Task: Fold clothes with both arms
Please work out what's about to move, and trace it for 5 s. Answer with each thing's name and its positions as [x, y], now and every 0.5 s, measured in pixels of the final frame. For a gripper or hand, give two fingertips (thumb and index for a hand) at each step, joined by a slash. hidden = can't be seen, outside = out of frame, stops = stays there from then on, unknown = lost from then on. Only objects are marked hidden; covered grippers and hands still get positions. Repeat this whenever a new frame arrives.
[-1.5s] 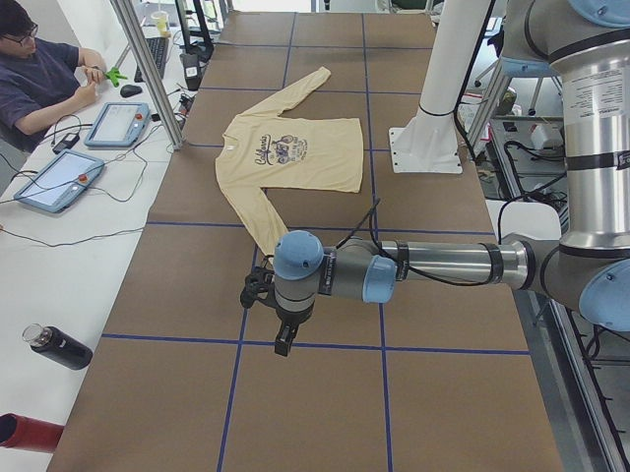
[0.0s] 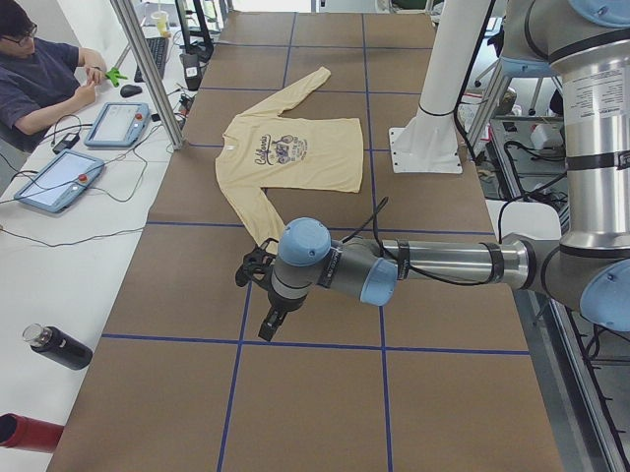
robot's left gripper: [269, 334]/[288, 304] [250, 322]/[274, 295] [211, 289]/[241, 270] [205, 268]/[234, 249] [212, 266]/[241, 246] [213, 266]/[242, 246] [213, 265]/[242, 245] [213, 264]/[242, 244] [213, 264]/[242, 245] [215, 267]/[244, 247] [220, 271]/[249, 251]
robot's right gripper: [323, 8]/outside [314, 4]/outside [305, 1]/outside [303, 5]/outside [309, 30]/[308, 24] [319, 54]/[318, 46] [321, 65]/[320, 58] [323, 69]/[322, 64] [321, 72]/[321, 68] [320, 71]/[320, 70] [315, 64]/[315, 64]

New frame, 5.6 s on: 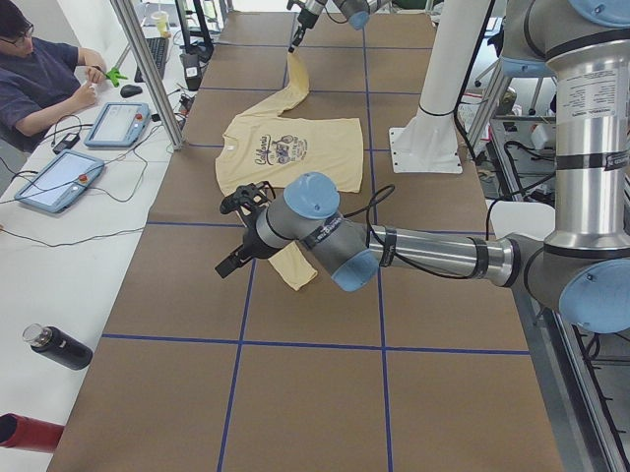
robot's left gripper: [221, 272]/[250, 252] [221, 273]/[250, 252] [222, 275]/[250, 254] [222, 276]/[250, 255] [222, 276]/[250, 255] [222, 277]/[250, 256] [243, 272]/[269, 251] [270, 269]/[290, 247] [280, 276]/[294, 253] [291, 282]/[300, 260] [301, 279]/[307, 261]
robot's right gripper: [290, 53]/[290, 53] [267, 68]/[267, 68] [245, 108]/[245, 108] [247, 133]/[247, 133] [245, 137]/[248, 134] [241, 134]/[255, 121] [258, 111]/[267, 97] [288, 71]/[290, 59] [299, 44]/[296, 34] [306, 26]/[302, 17] [307, 25]/[303, 16]

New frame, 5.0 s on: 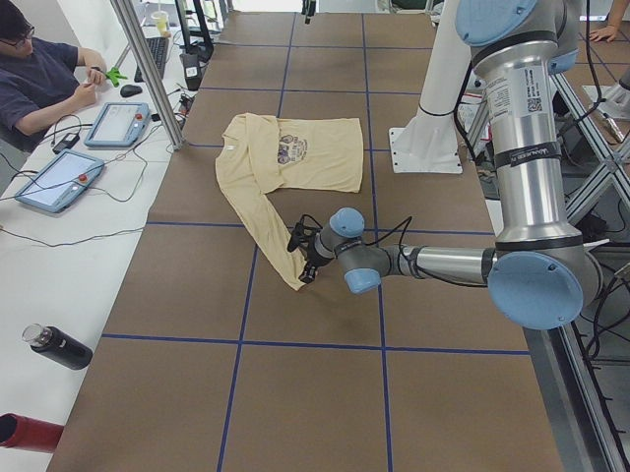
yellow long-sleeve shirt: [282, 171] [282, 171] [282, 171] [282, 171] [282, 165] [283, 160] [283, 155] stops
robot's left gripper: [301, 279]/[307, 261] [307, 275]/[312, 263] [308, 278]/[312, 268] [309, 267]/[310, 267] [301, 218]/[301, 218] [279, 145]/[279, 144] [253, 104]/[254, 104] [244, 97]/[244, 94] [250, 93]/[252, 78] [268, 119]/[276, 102] [293, 158]/[302, 139]
robot's right gripper: [307, 25]/[303, 16] [306, 25]/[303, 16] [306, 25]/[303, 16] [306, 25]/[303, 16] [306, 25]/[302, 16] [305, 25]/[302, 16] [305, 25]/[302, 17] [305, 26]/[301, 17] [302, 26]/[299, 18] [301, 40]/[300, 33] [321, 71]/[322, 63]

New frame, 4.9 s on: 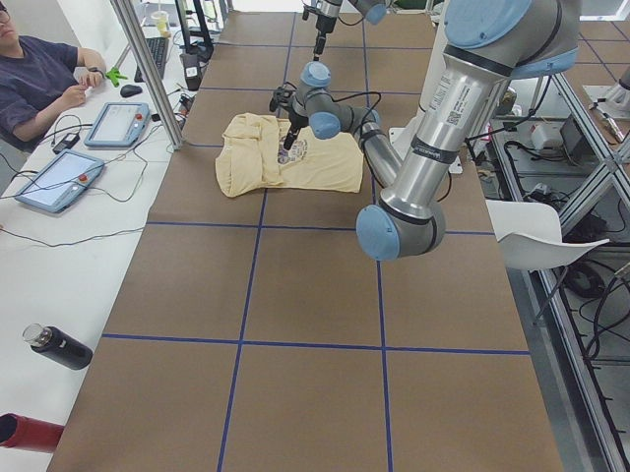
robot's left gripper: [287, 149]/[296, 131] [320, 183]/[326, 162] [347, 194]/[350, 174] [355, 190]/[356, 182] [355, 190]/[356, 182] [355, 192]/[356, 185] [355, 194]/[355, 187] [356, 193]/[356, 189] stops
robot's right gripper: [315, 63]/[315, 56] [337, 90]/[337, 80] [341, 94]/[341, 84] [341, 94]/[341, 84] [341, 95]/[341, 85] [341, 96]/[341, 86] [341, 97]/[341, 86] [341, 97]/[341, 87] [342, 101]/[343, 91] [346, 120]/[346, 109] [350, 123]/[350, 116]

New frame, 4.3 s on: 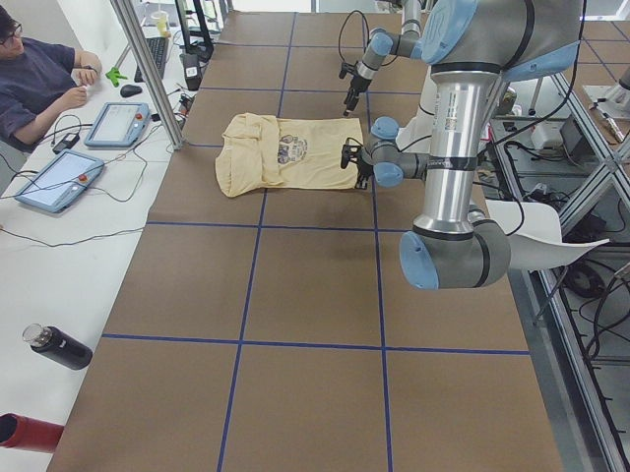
yellow long-sleeve shirt: [285, 154] [285, 154] [285, 154] [286, 154] [296, 151] [306, 147] [316, 144] [323, 145] [318, 149] [311, 154] [306, 157]
hand on the right: [76, 80]/[82, 86] [79, 78]/[85, 84] [82, 76]/[88, 82] [85, 75]/[91, 81] [89, 79]/[95, 85] [93, 83]/[99, 90] [96, 87]/[103, 94] [96, 86]/[104, 93] [95, 83]/[102, 90] [94, 81]/[100, 88] [93, 80]/[99, 87]
robot's left gripper: [357, 188]/[357, 187] [357, 188]/[357, 188] [356, 188]/[356, 188] [356, 188]/[356, 187] [356, 187]/[356, 187] [361, 170]/[361, 170] [389, 129]/[389, 129] [395, 124]/[395, 124] [367, 142]/[367, 142] [319, 154]/[319, 154] [289, 158]/[289, 158]
robot's right gripper: [345, 116]/[345, 105] [348, 122]/[349, 114] [352, 123]/[352, 118] [354, 123]/[354, 119] [354, 121]/[354, 121] [356, 106]/[356, 106] [375, 76]/[375, 76] [379, 66]/[379, 66] [348, 90]/[348, 90] [312, 90]/[312, 90] [294, 93]/[294, 93]

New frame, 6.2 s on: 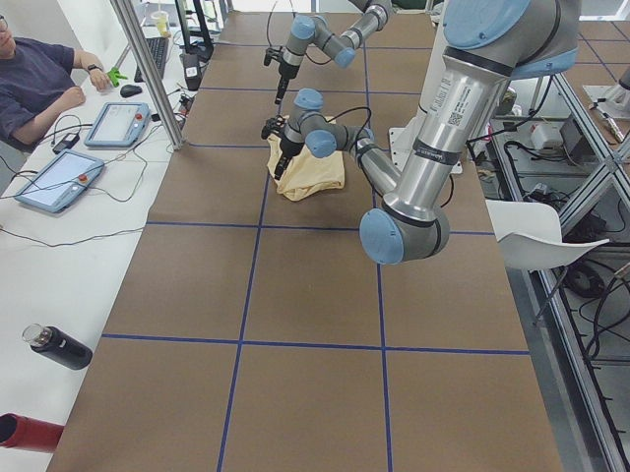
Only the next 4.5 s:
yellow long-sleeve shirt: [305, 157] [305, 157] [305, 157] [305, 157] [305, 157] [300, 160] [295, 164] [285, 168] [270, 175] [255, 181]
robot's left gripper: [277, 180]/[283, 171] [303, 180]/[310, 161] [331, 185]/[334, 167] [337, 190]/[339, 174] [340, 188]/[342, 178] [340, 181]/[340, 181] [314, 190]/[314, 190] [254, 197]/[254, 197] [201, 193]/[202, 192] [198, 194]/[211, 186]
robot's right gripper: [277, 105]/[279, 98] [286, 94]/[285, 85] [288, 90]/[287, 82] [287, 90]/[287, 81] [287, 90]/[287, 81] [287, 90]/[287, 81] [288, 91]/[287, 82] [288, 92]/[288, 83] [288, 92]/[288, 84] [285, 103]/[286, 94]

